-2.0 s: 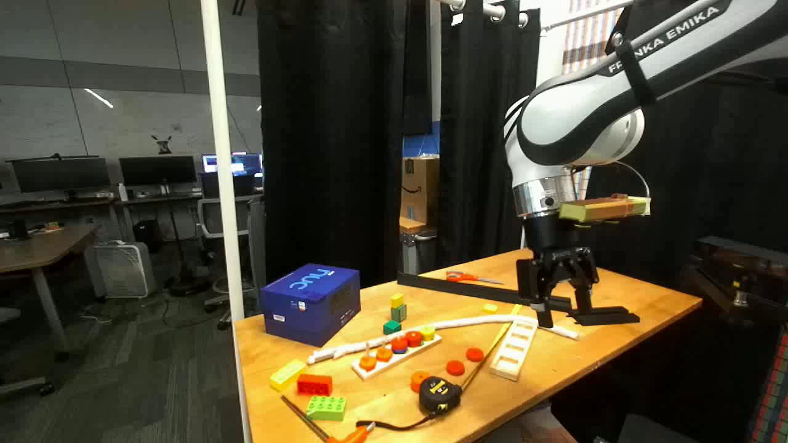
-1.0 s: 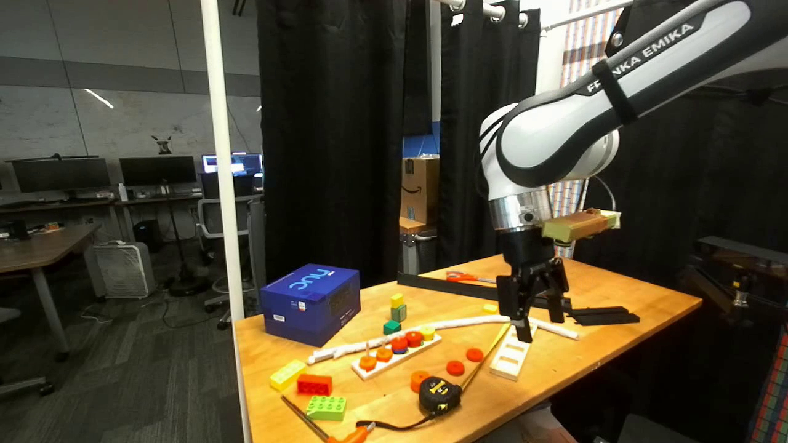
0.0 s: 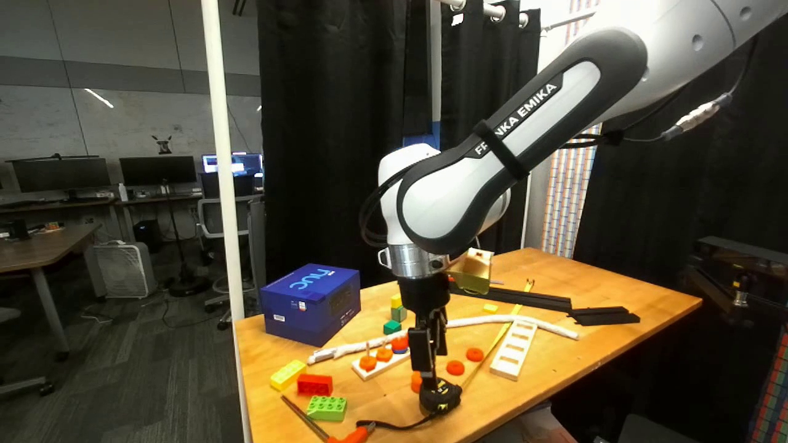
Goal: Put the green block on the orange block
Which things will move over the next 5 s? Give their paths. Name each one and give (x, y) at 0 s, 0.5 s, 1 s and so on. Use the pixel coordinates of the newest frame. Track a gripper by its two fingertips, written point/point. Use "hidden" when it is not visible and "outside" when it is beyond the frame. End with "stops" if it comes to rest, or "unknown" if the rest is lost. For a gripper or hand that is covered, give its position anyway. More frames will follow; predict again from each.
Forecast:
green toy block: (326, 407) (326, 407) (326, 407) (326, 407) (326, 407) (326, 407) (326, 407) (326, 398) (318, 398) (309, 399) (306, 391)
gripper: (442, 353)/(433, 385) (390, 353)/(383, 387) (359, 355)/(354, 386) (344, 369)/(339, 400) (339, 381)/(333, 410) (341, 384)/(334, 412) (340, 387)/(333, 414) (336, 392)/(333, 405) (333, 396)/(329, 407) (320, 399)/(316, 412) (317, 385)/(313, 399)

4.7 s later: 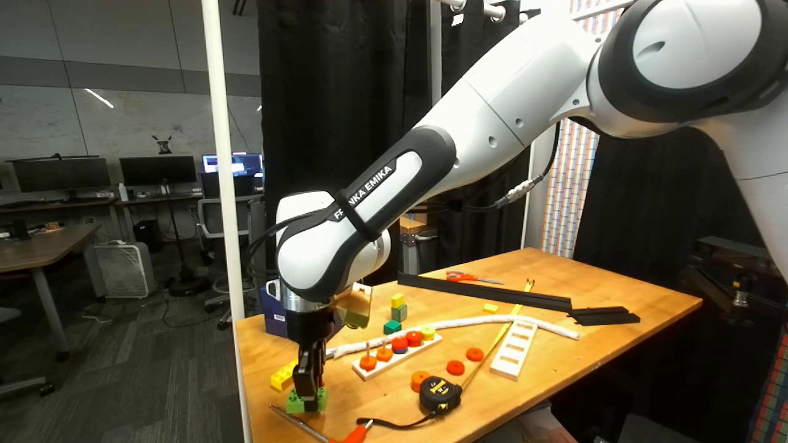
green toy block: (305, 400) (307, 383) (306, 368) (305, 362) (304, 365) (302, 368) (303, 369) (308, 373) stops
gripper: (316, 393)/(312, 407) (319, 378)/(316, 391) (313, 361)/(307, 372) (318, 356)/(308, 367) (314, 363)/(302, 373) (312, 365)/(299, 375) (314, 365)/(300, 375) (318, 371)/(304, 381) stops

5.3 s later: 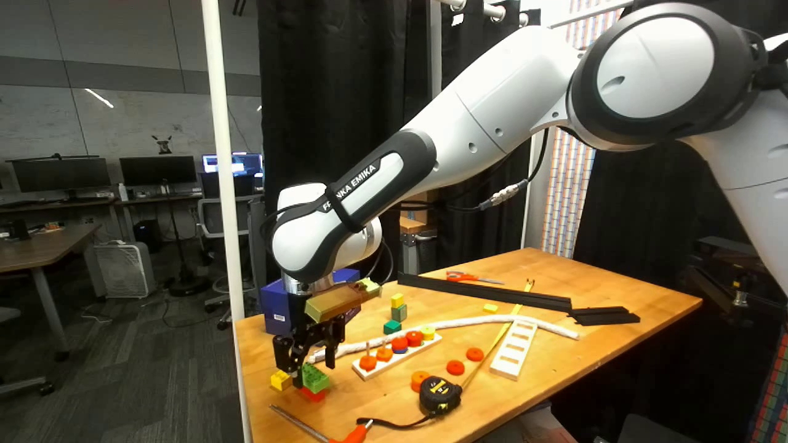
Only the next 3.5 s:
gripper: (329, 366)/(301, 383) (330, 358)/(293, 381) (343, 327)/(306, 355) (421, 286)/(387, 317) (505, 253)/(471, 282) (582, 228)/(565, 254) (612, 219)/(605, 240) (617, 219)/(606, 239)

